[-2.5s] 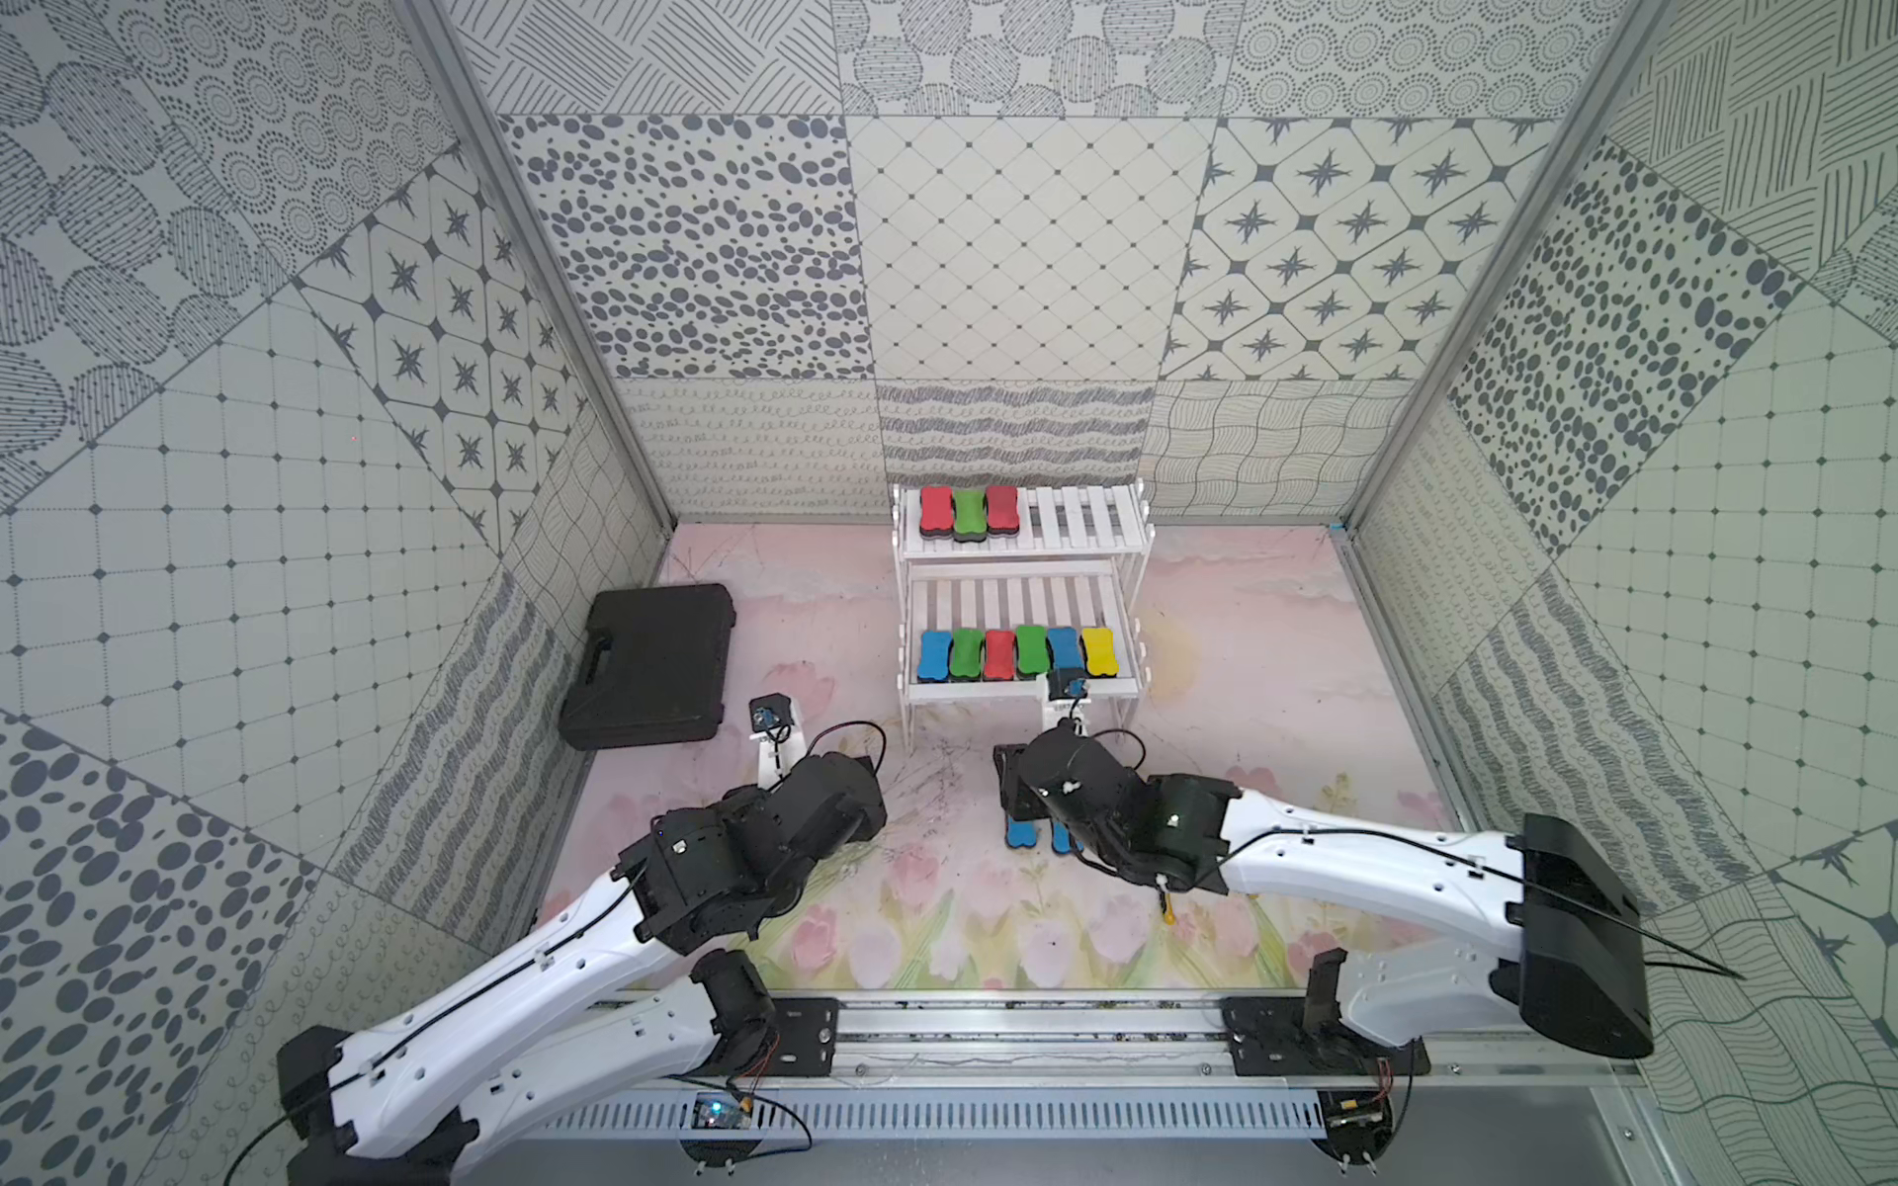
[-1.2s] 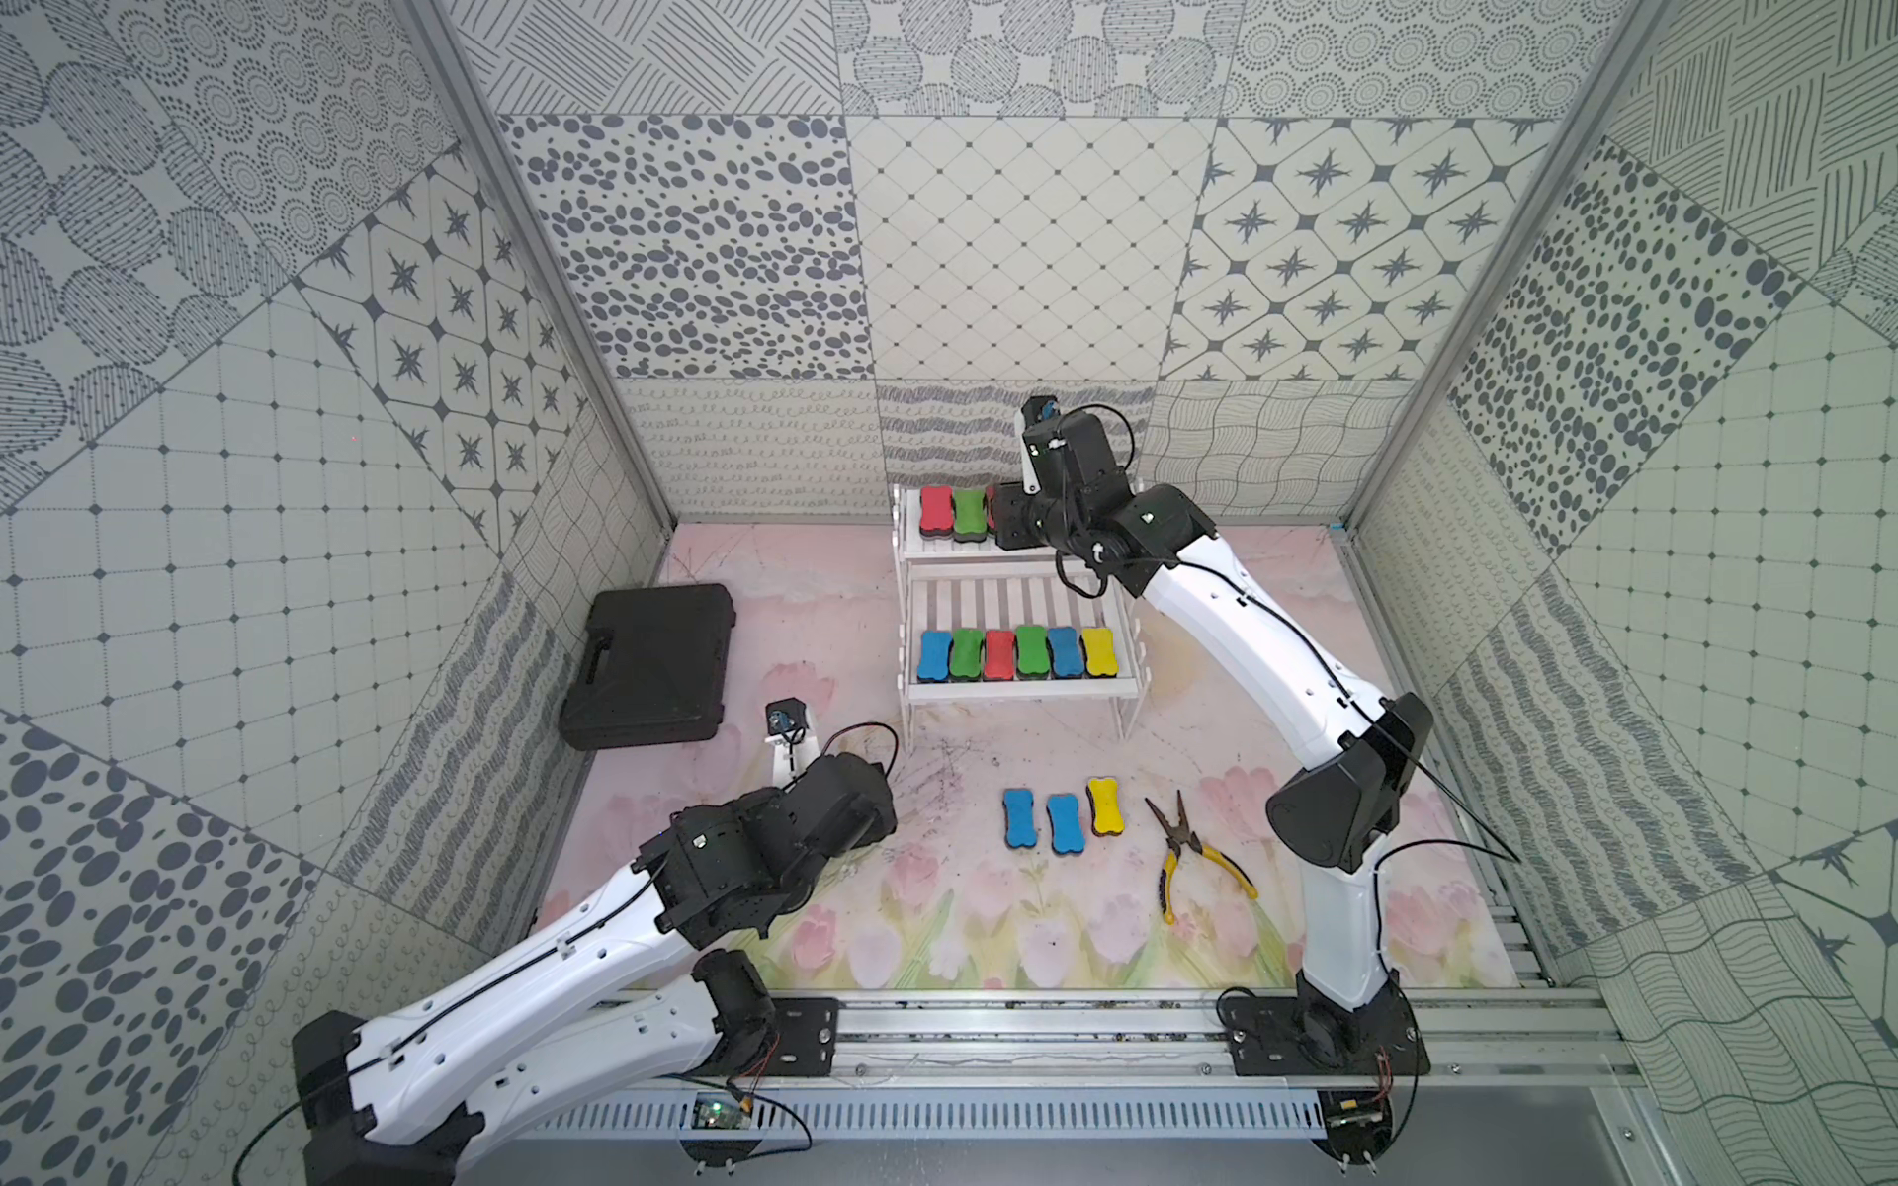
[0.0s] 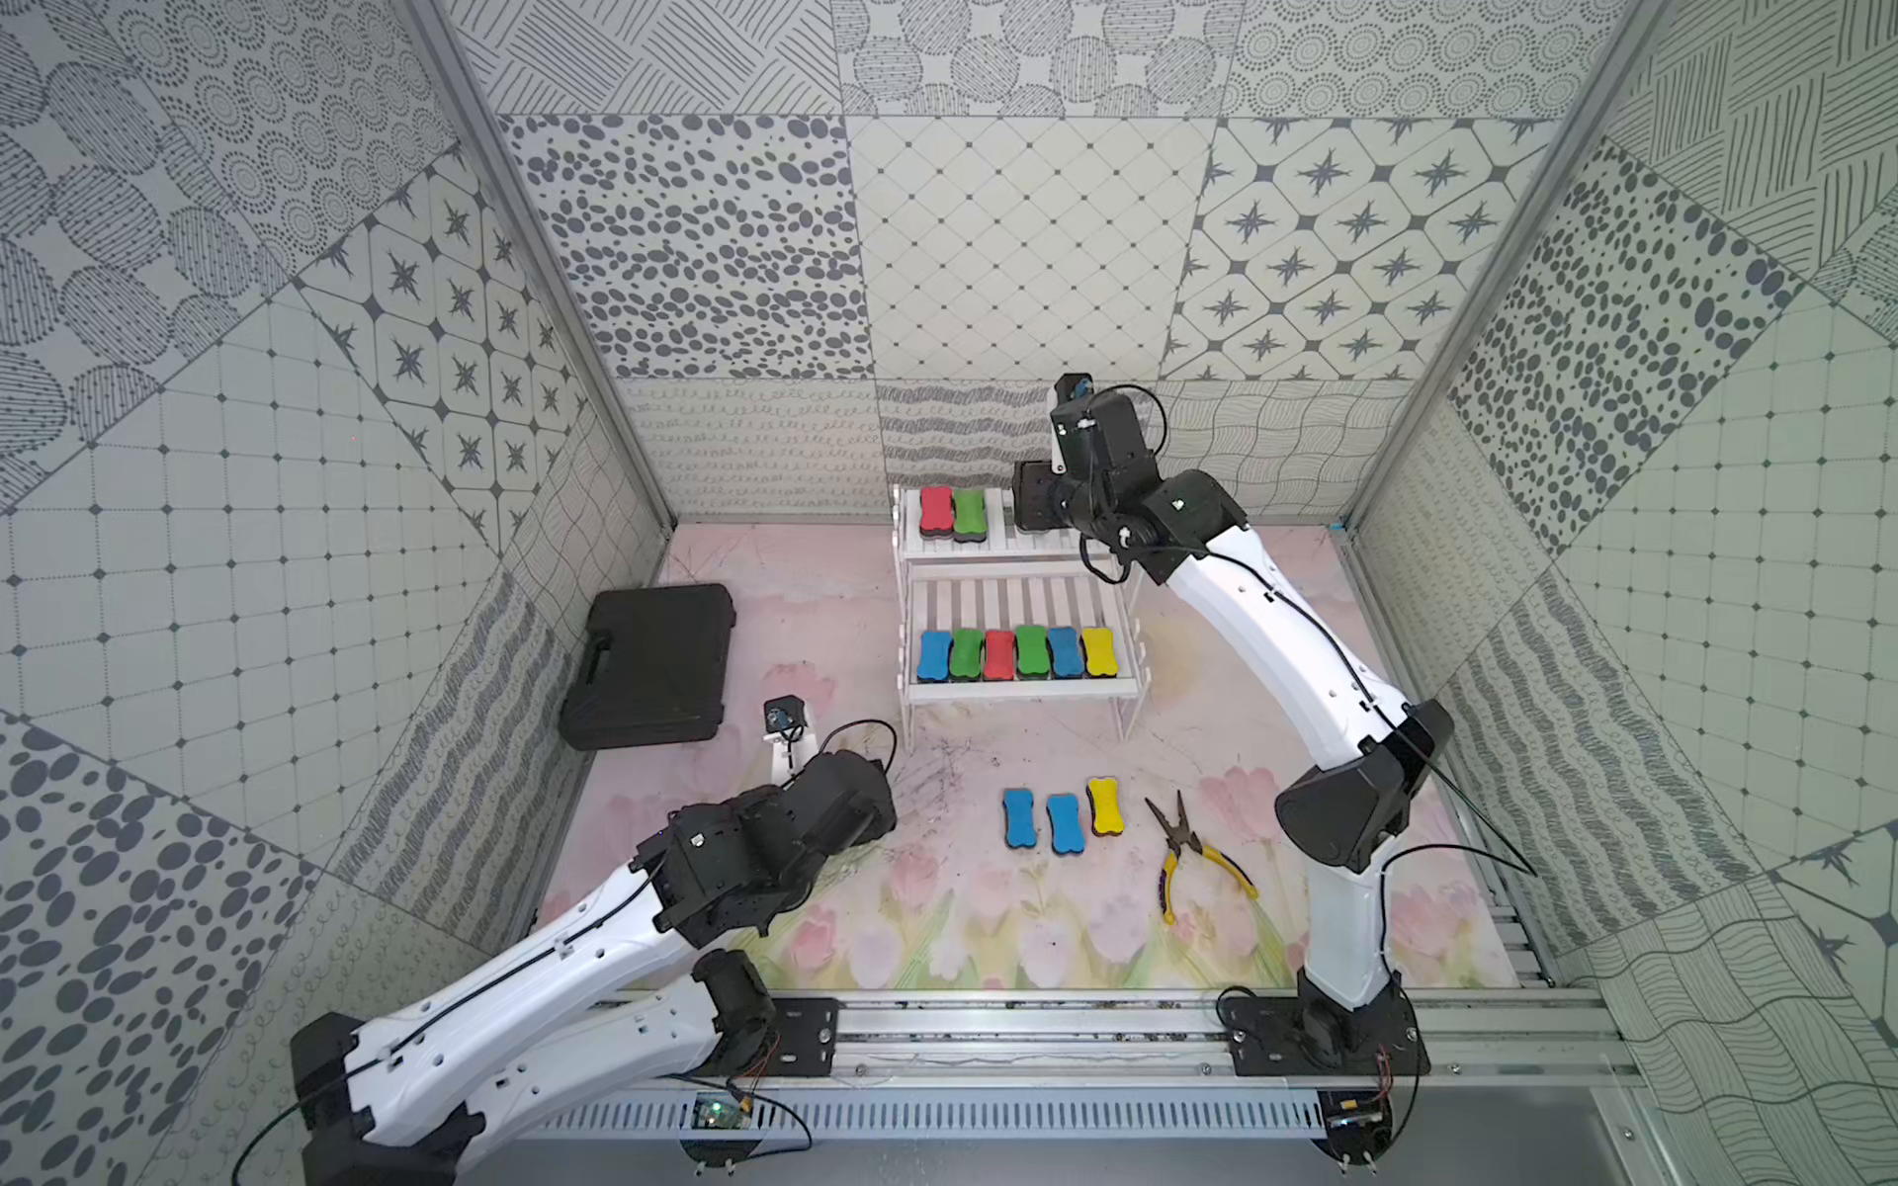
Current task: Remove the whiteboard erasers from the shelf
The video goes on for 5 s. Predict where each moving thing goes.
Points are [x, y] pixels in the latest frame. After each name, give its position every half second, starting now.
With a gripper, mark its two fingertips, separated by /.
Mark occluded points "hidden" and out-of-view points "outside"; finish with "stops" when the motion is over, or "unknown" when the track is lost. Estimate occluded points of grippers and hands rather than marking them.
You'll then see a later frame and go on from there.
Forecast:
robot's left gripper: [798, 787]/[879, 767] [798, 781]/[880, 761] [810, 761]/[893, 747] [845, 735]/[927, 734] [836, 727]/[916, 730] [814, 731]/[894, 734] [815, 733]/[896, 735] [820, 723]/[903, 725] [920, 575]/[989, 579] [953, 477]/[1002, 476] [951, 504]/[993, 505]
robot's right gripper: [1016, 481]/[1067, 478] [1009, 507]/[1051, 505] [1012, 503]/[1038, 501] [1052, 598]/[1079, 595] [973, 775]/[997, 769] [968, 796]/[991, 797] [970, 801]/[1000, 804] [961, 778]/[996, 778] [1062, 725]/[1094, 724] [1088, 735]/[1120, 736] [1091, 733]/[1121, 734]

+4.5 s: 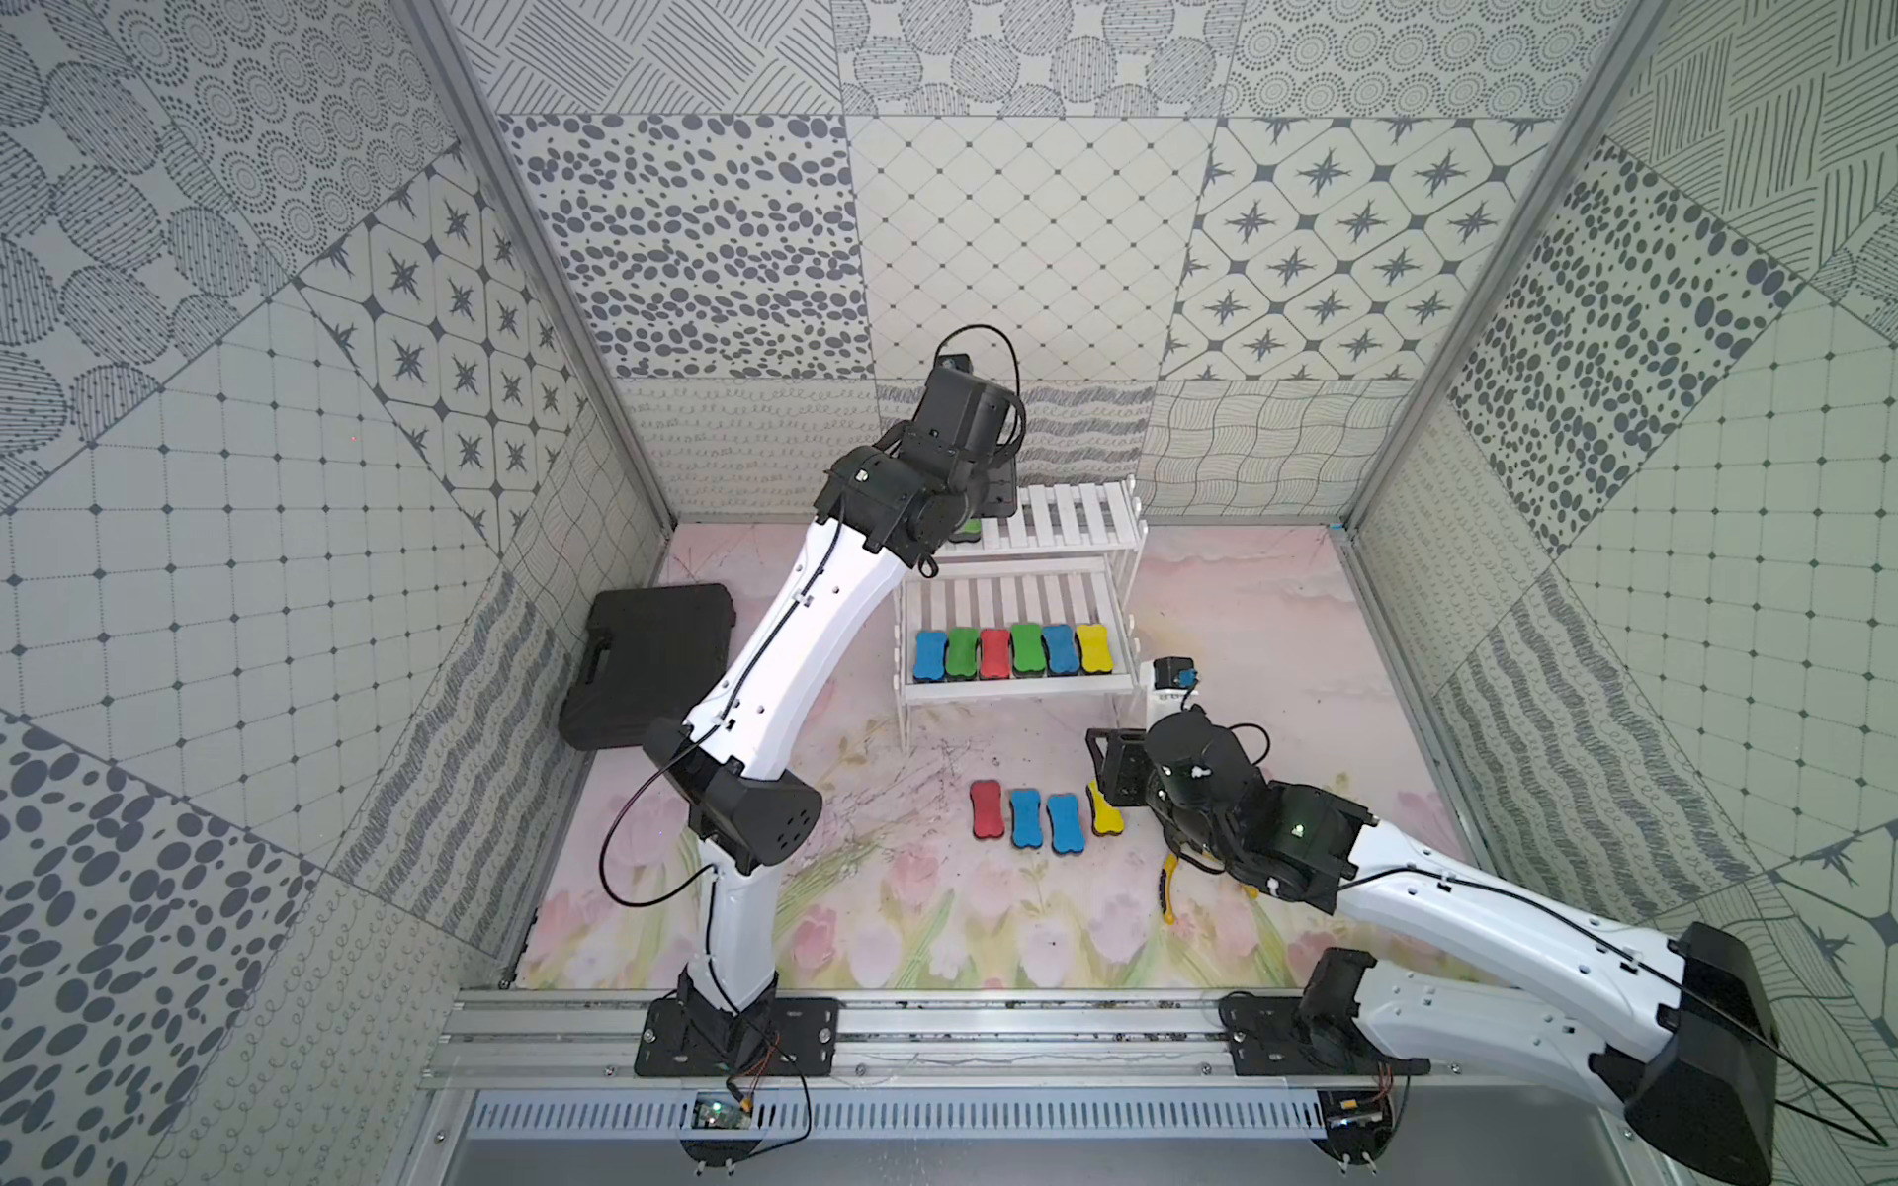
green eraser: [964, 516] hidden hidden hidden hidden hidden hidden hidden hidden [949, 809] [949, 809]
robot's left gripper: [953, 477]/[1002, 476] [951, 504]/[993, 505] [955, 514]/[990, 516] [964, 514]/[987, 516] [956, 516]/[980, 517] [929, 680]/[954, 684] [911, 808]/[932, 809] [938, 805]/[958, 804] [940, 797]/[972, 795] [941, 756]/[987, 754] [914, 545]/[970, 538]
robot's right gripper: [1088, 735]/[1120, 736] [1091, 733]/[1121, 734] [1096, 735]/[1127, 737] [1101, 737]/[1132, 740] [1109, 731]/[1139, 736] [1112, 728]/[1143, 733] [1113, 737]/[1144, 743] [1116, 742]/[1149, 749] [1120, 734]/[1160, 744] stops

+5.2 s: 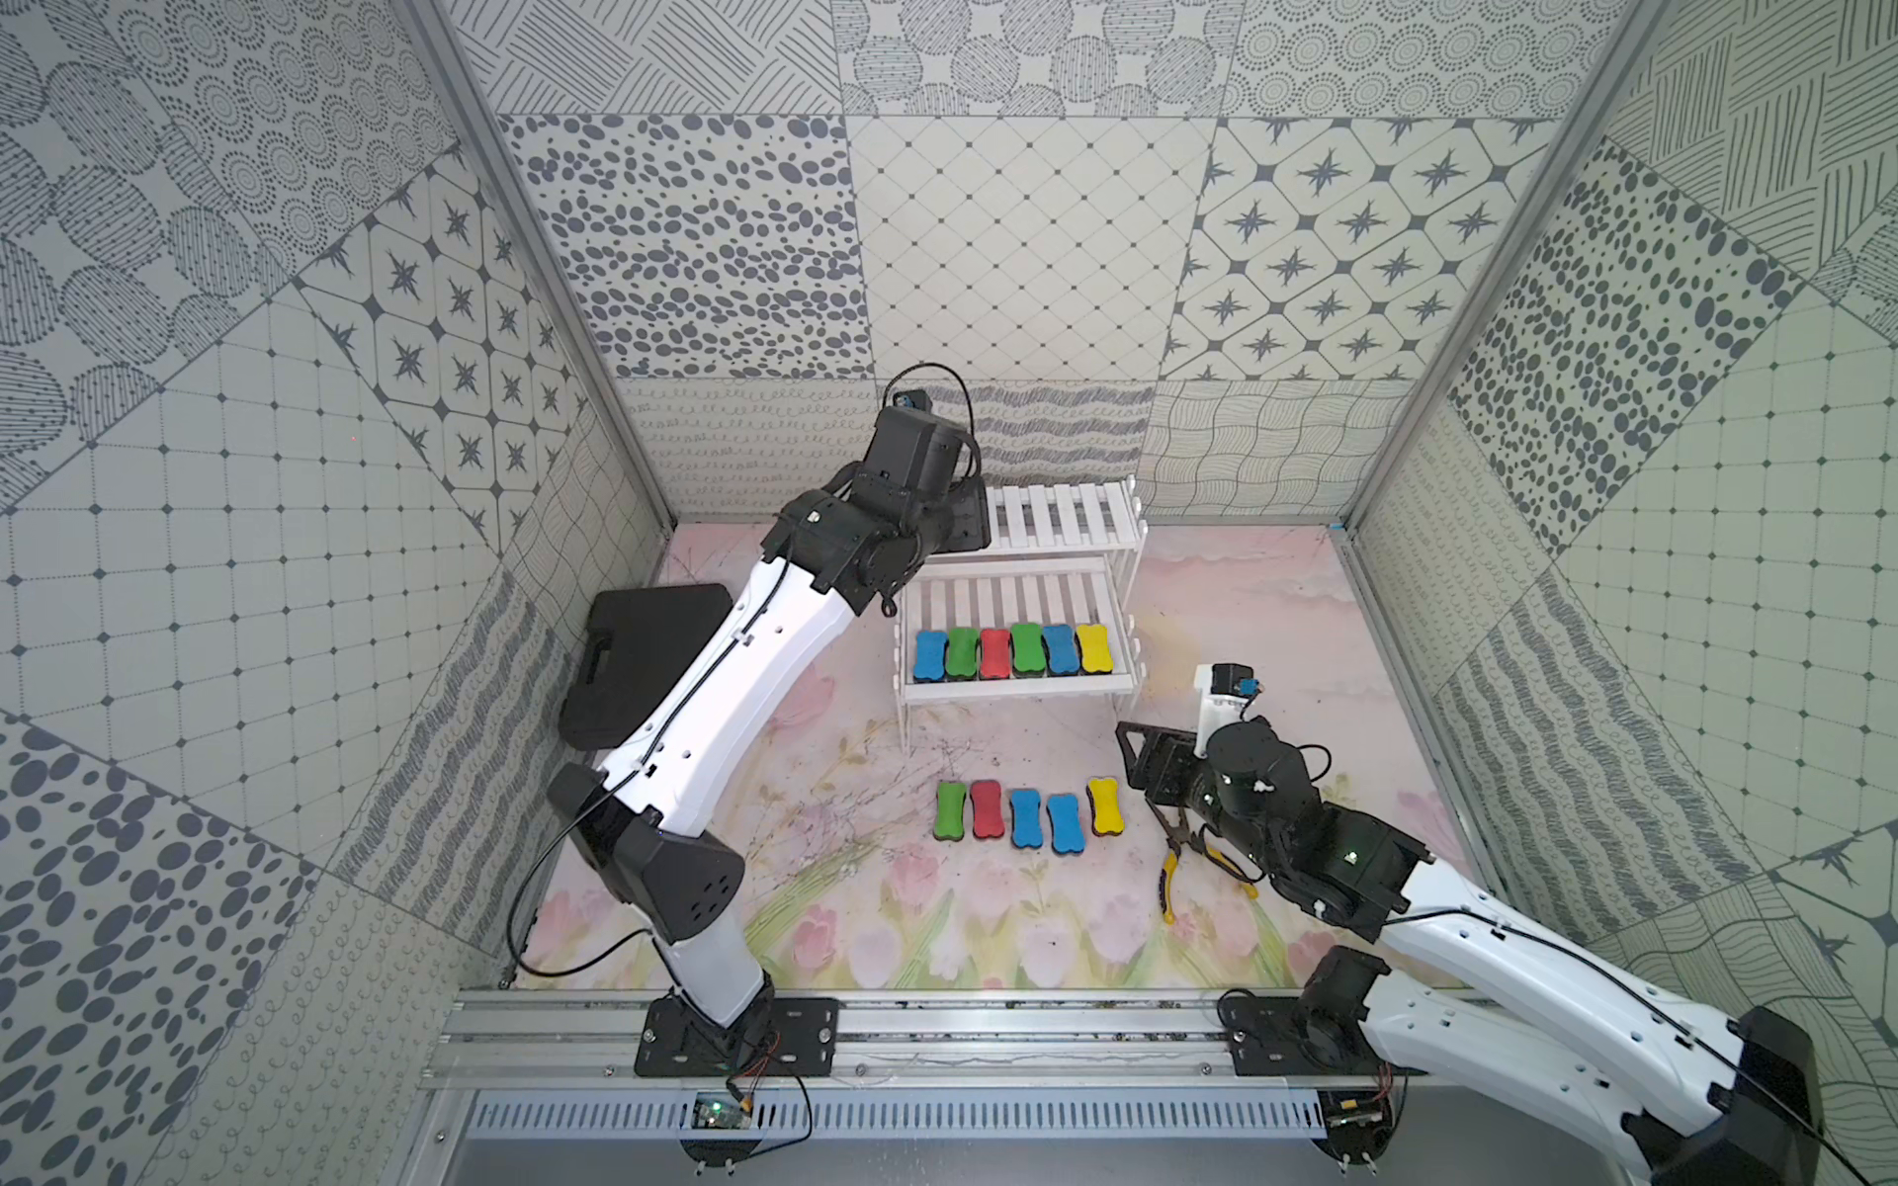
robot's left gripper: [922, 510]/[977, 506] [913, 501]/[967, 500] [907, 510]/[953, 509] [915, 514]/[942, 514] [902, 551]/[930, 550] [878, 757]/[904, 757] [890, 811]/[914, 810] [896, 795]/[927, 792] [888, 775]/[944, 767] [858, 762]/[933, 750] [839, 767]/[916, 755]
robot's right gripper: [1119, 727]/[1164, 734] [1122, 726]/[1167, 733] [1124, 724]/[1170, 731] [1126, 723]/[1171, 730] [1127, 723]/[1172, 730] [1128, 722]/[1173, 730] [1128, 722]/[1172, 731] [1126, 723]/[1171, 732] [1103, 687]/[1141, 691] [1085, 653]/[1121, 655] [1078, 647]/[1117, 648]

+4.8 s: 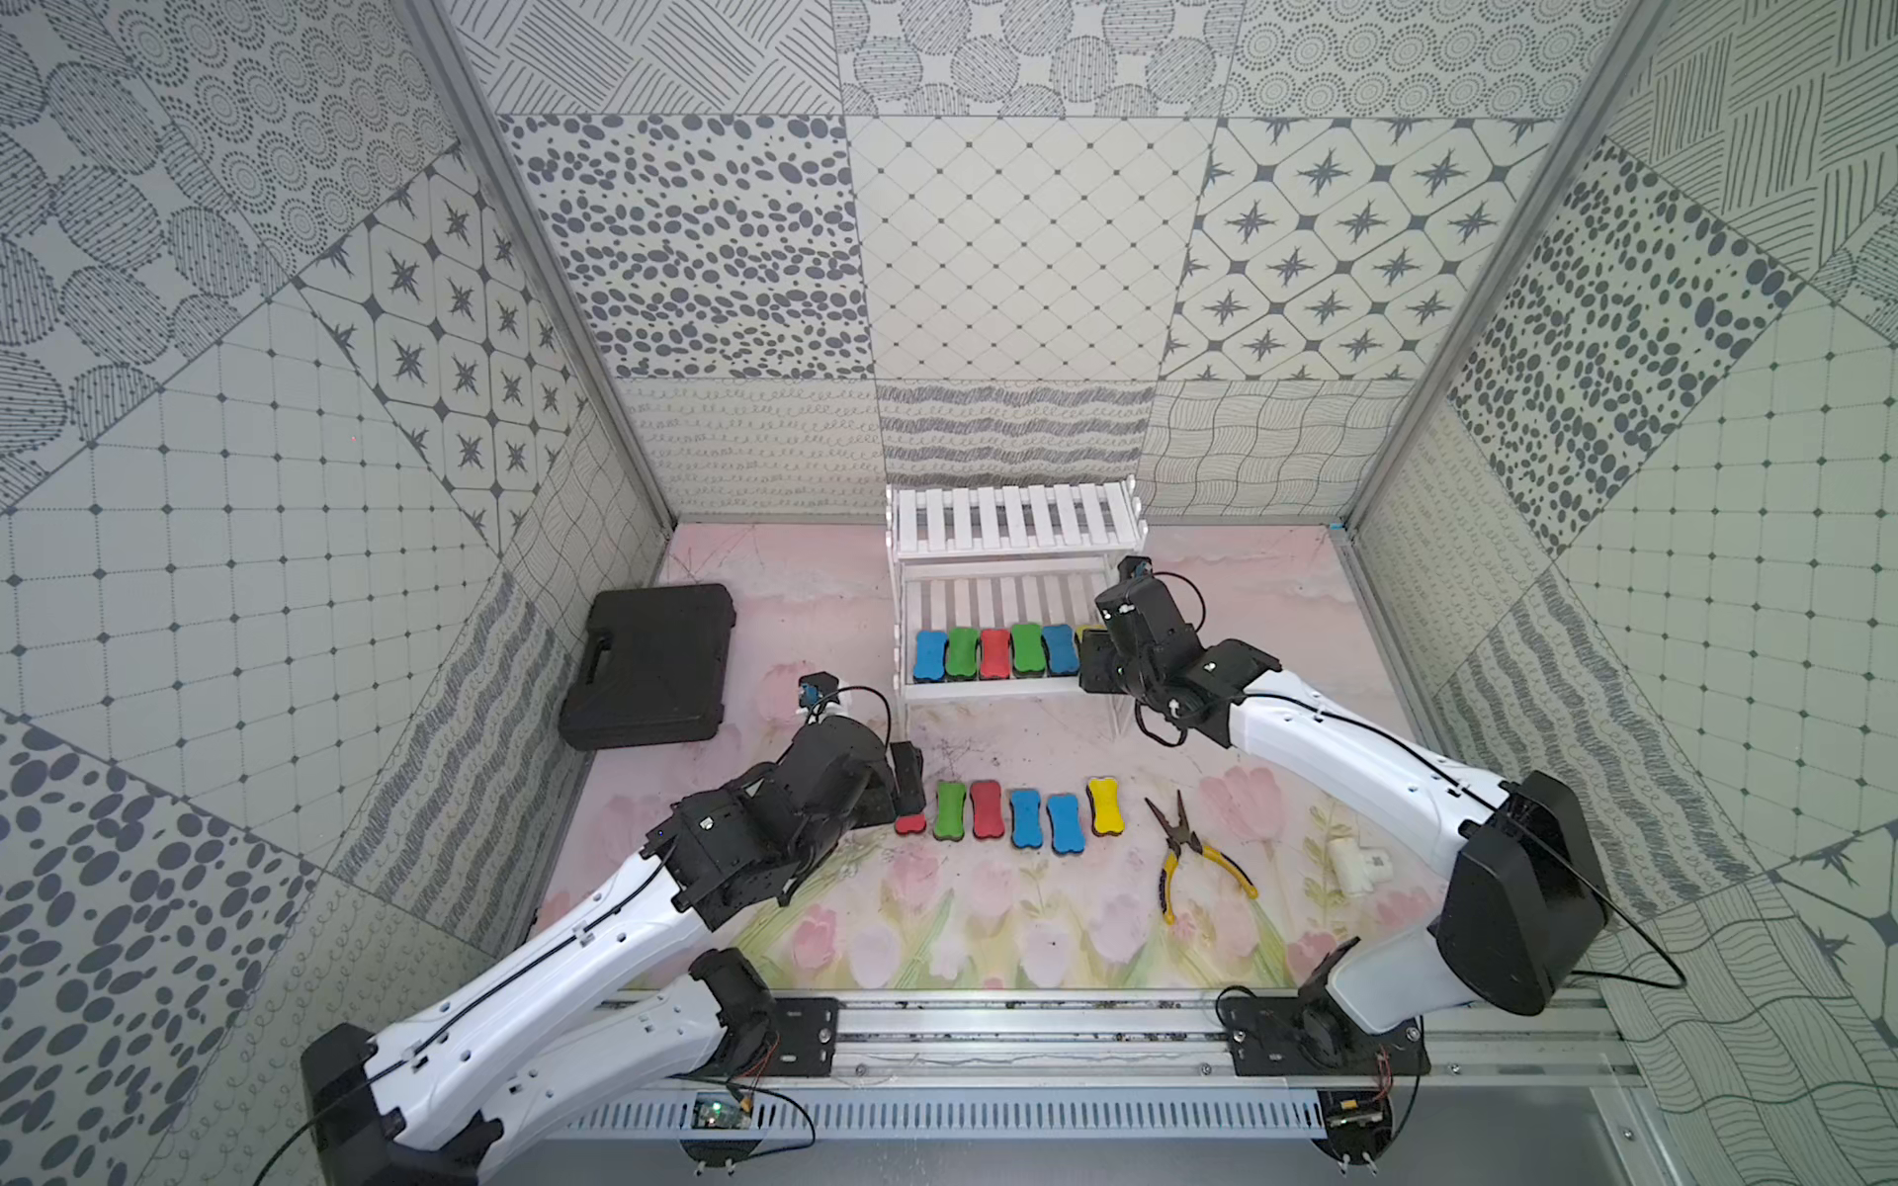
yellow eraser: [1094, 649] hidden hidden [1115, 801] hidden hidden [1121, 881] stops
robot's right gripper: [1081, 649]/[1120, 651] [1078, 647]/[1116, 648] [1082, 647]/[1107, 648] [1103, 692]/[1128, 694] [1114, 885]/[1139, 886] [1104, 876]/[1138, 880] [1086, 792]/[1124, 792] [1055, 651]/[1093, 653] [1043, 645]/[1081, 646] [1046, 641]/[1082, 642] [1061, 637]/[1094, 639]

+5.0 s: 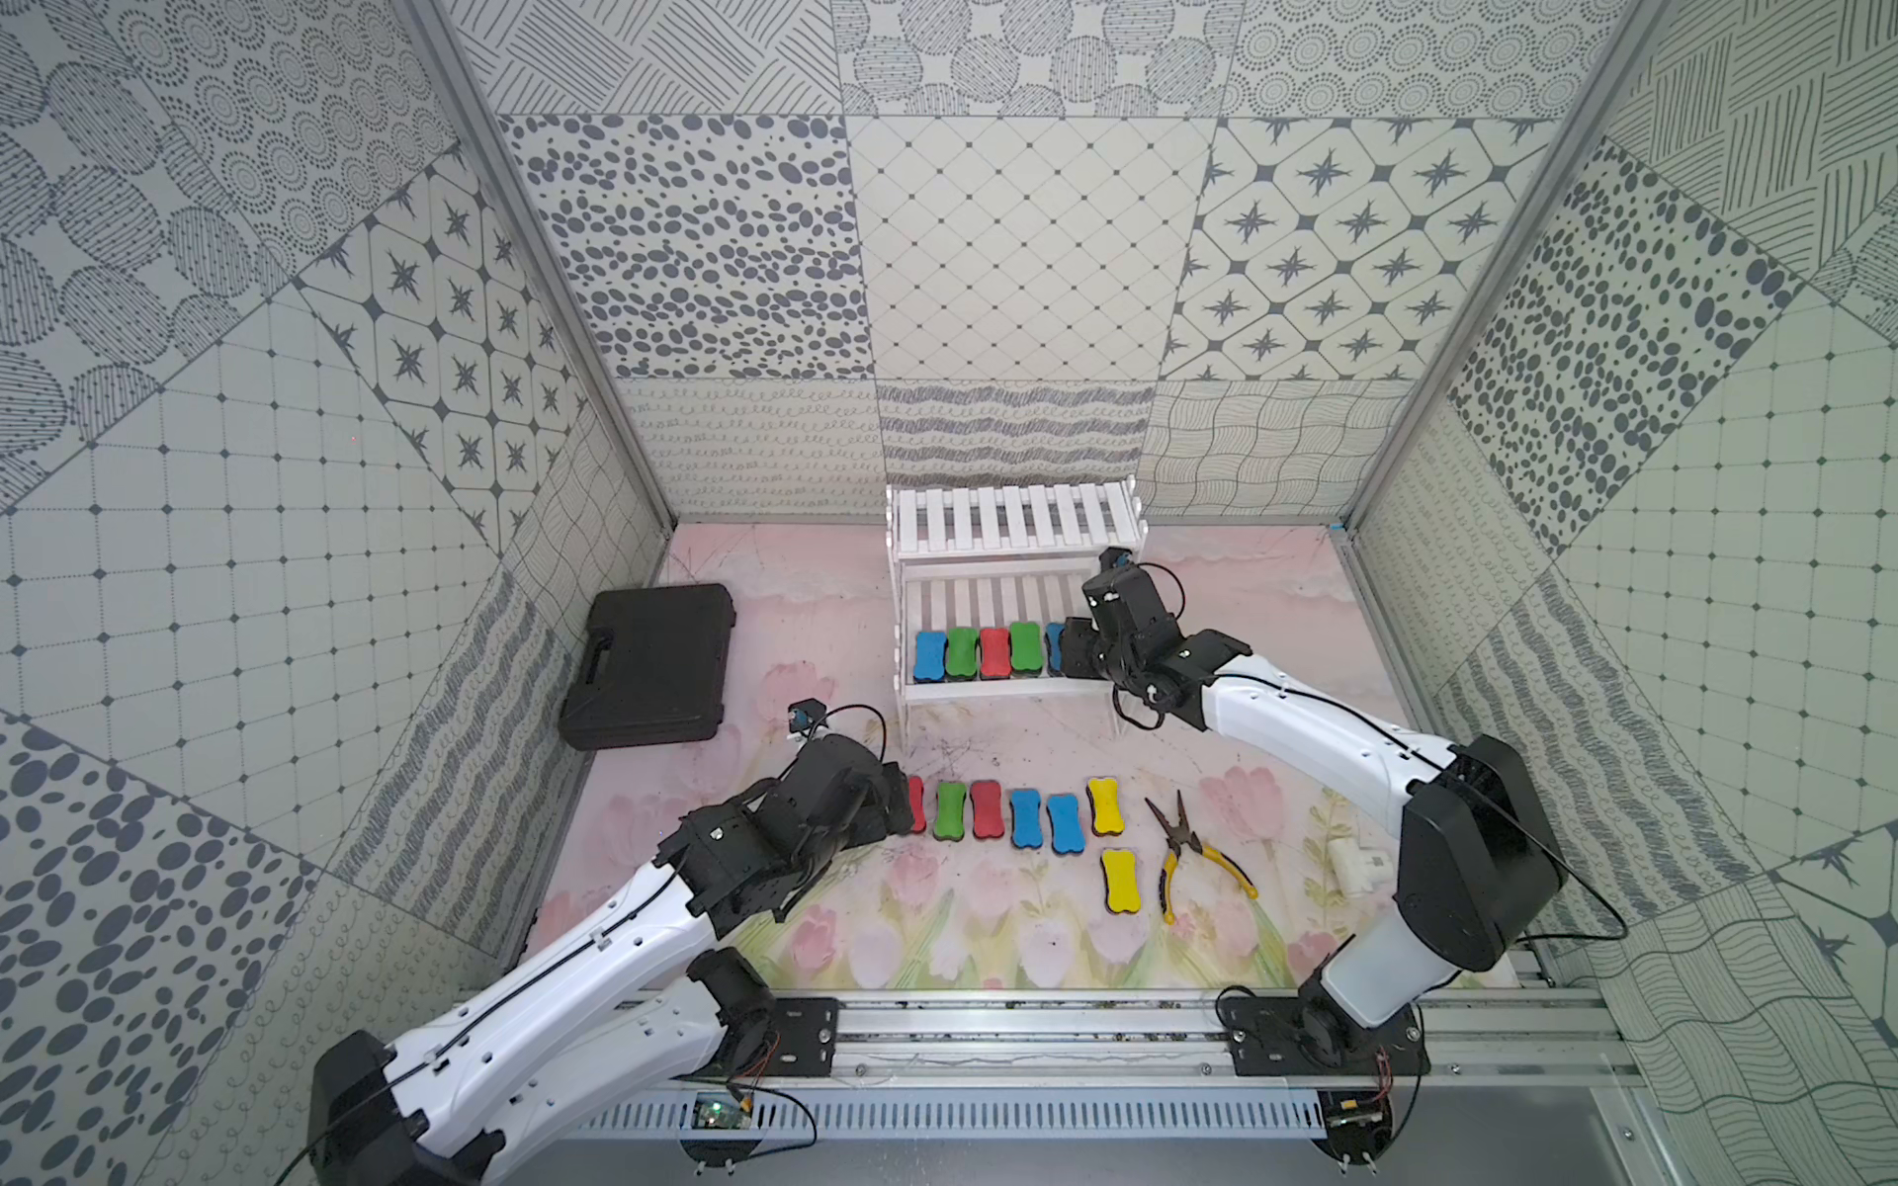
robot's right gripper: [1061, 637]/[1094, 639] [1053, 641]/[1095, 642] [1056, 642]/[1096, 641] [1072, 638]/[1111, 639] [1057, 636]/[1101, 634] [1049, 647]/[1091, 645] [1047, 632]/[1092, 630] [1056, 641]/[1079, 639] [1073, 762]/[1096, 762] [1064, 883]/[1088, 882] [1065, 875]/[1089, 874]

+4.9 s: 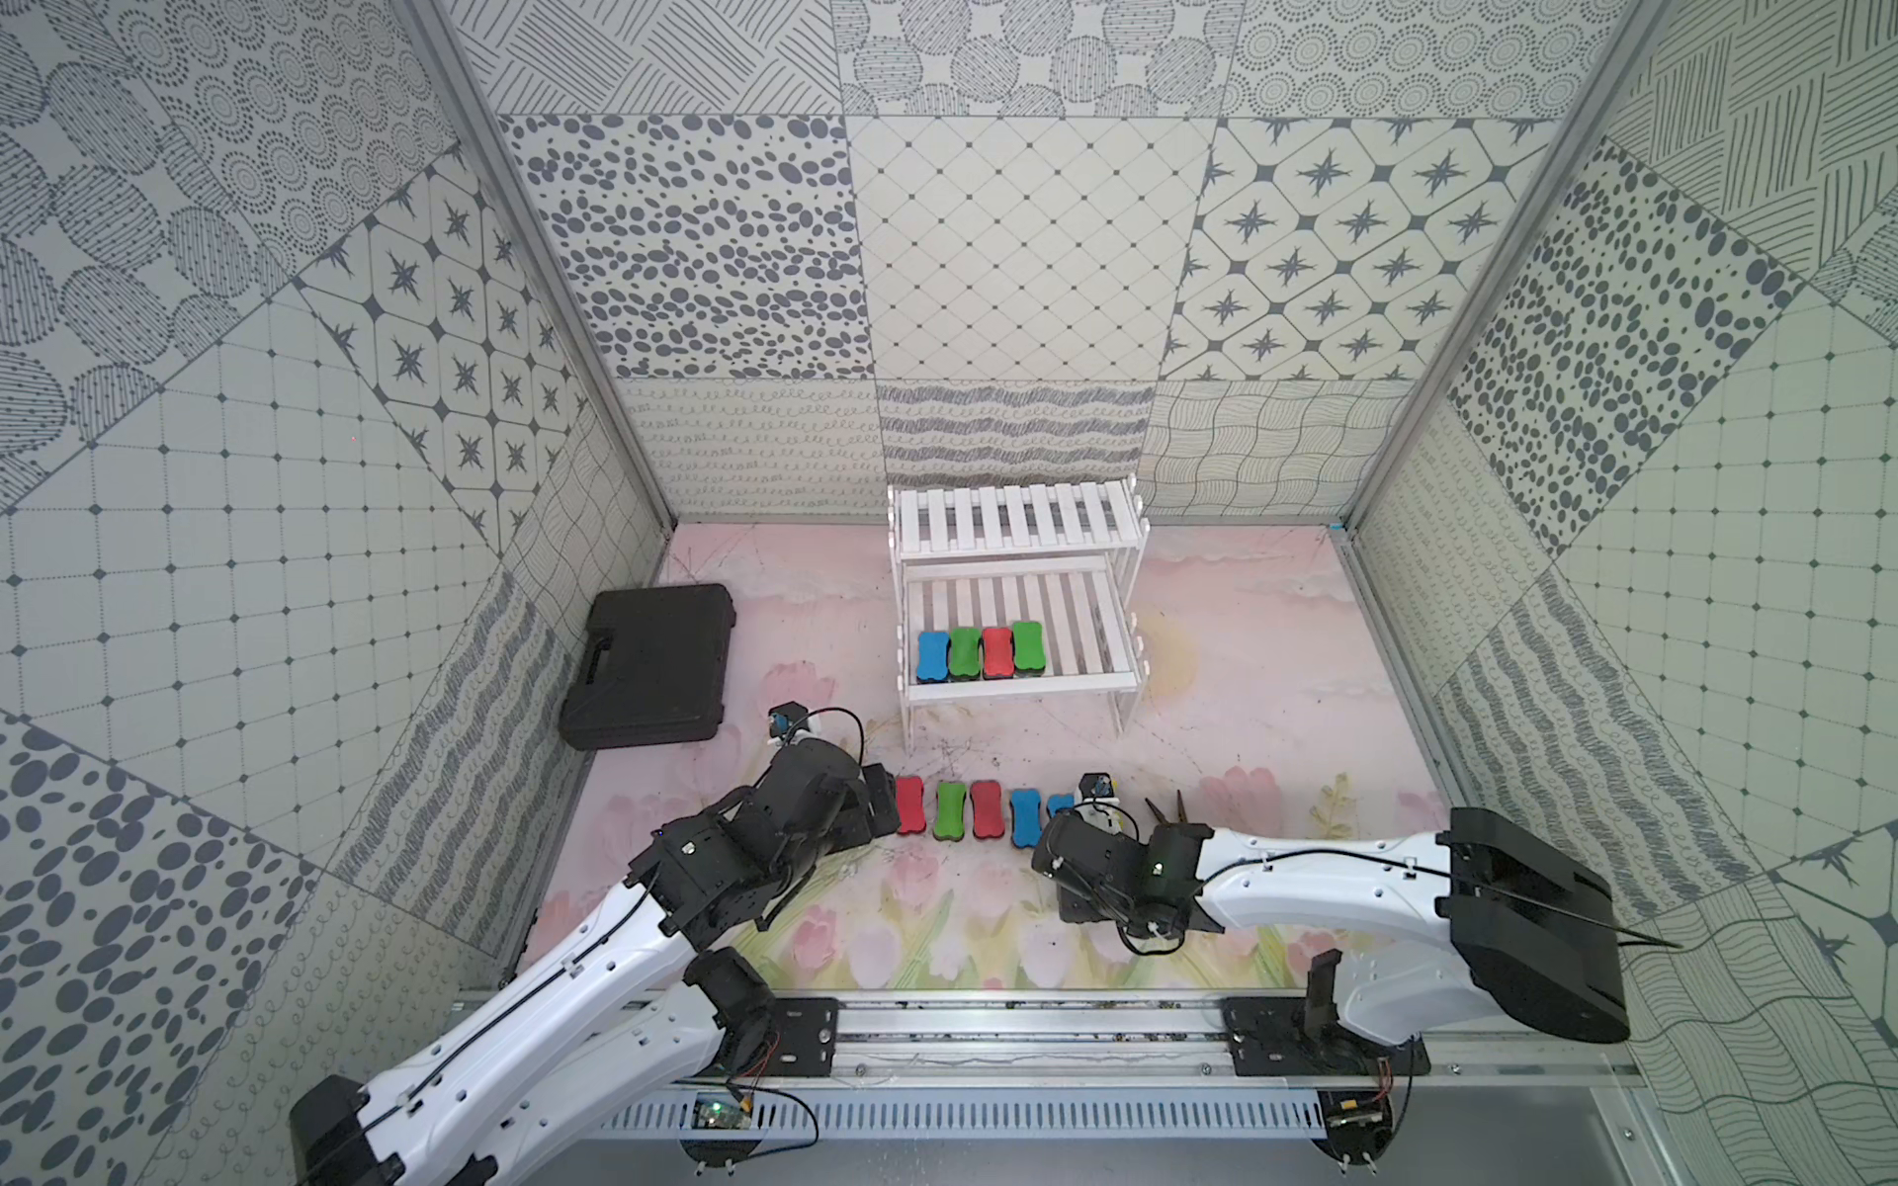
robot's left gripper: [816, 796]/[891, 775] [816, 796]/[891, 776] [825, 796]/[898, 778] [922, 727]/[986, 727] [1019, 652]/[1075, 660] [1021, 634]/[1073, 640] [1018, 636]/[1068, 642] [1027, 636]/[1073, 642] [1024, 633]/[1076, 640] [1029, 641]/[1059, 644] [1027, 646]/[1054, 649]
robot's right gripper: [1067, 883]/[1091, 882] [1051, 856]/[1080, 854] [1050, 822]/[1090, 820] [1124, 798]/[1159, 801] [1141, 806]/[1176, 811] [1151, 806]/[1187, 811] [1157, 805]/[1192, 811] [1161, 803]/[1196, 809] stops

